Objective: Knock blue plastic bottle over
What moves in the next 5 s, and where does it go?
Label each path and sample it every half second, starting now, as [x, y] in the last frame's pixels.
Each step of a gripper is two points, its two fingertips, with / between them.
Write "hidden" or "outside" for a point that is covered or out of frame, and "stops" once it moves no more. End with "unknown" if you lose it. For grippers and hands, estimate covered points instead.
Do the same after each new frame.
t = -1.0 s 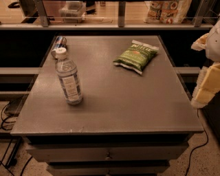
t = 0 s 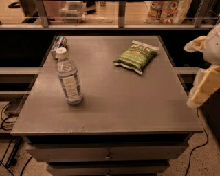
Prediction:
clear plastic bottle with blue label: [69, 78] [69, 78] [69, 78] [69, 78] [69, 78] [69, 78] [69, 78] [69, 78] [69, 78] [69, 78] [75, 73]
robot gripper with yellow fingers: [191, 105]/[185, 49] [174, 105]/[165, 50] [169, 106]/[158, 51] [150, 107]/[141, 54] [130, 108]/[123, 59] [111, 109]/[106, 62] [97, 106]/[92, 61] [83, 104]/[78, 60] [68, 100]/[68, 61] [65, 88]/[67, 63] [68, 84]/[71, 61]

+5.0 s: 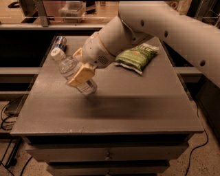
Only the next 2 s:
clear plastic bottle with blue label: [75, 73] [87, 78] [98, 82] [103, 84] [108, 86]
robot gripper with yellow fingers: [68, 84]/[71, 61] [82, 89]/[84, 68] [95, 93]/[97, 76] [97, 96]/[99, 76] [99, 99]/[102, 77]

